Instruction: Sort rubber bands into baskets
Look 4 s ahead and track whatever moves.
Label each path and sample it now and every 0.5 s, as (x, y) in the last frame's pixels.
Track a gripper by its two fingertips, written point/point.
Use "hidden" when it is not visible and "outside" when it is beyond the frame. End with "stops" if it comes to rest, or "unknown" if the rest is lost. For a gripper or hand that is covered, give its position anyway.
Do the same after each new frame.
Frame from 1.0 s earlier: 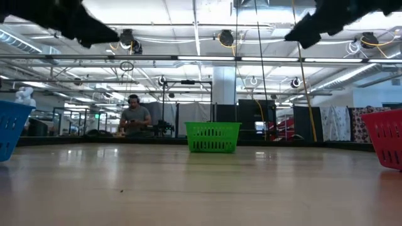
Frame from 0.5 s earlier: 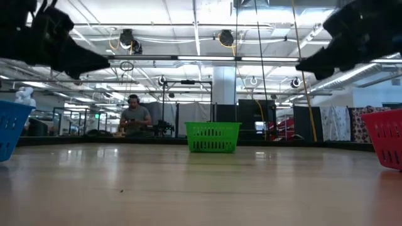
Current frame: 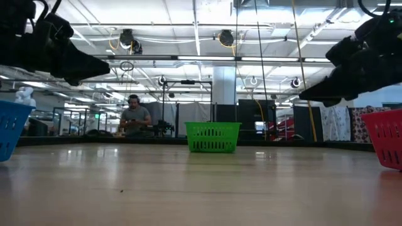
robot's right gripper: (301, 94)/(299, 97) (307, 85)/(304, 88) stops

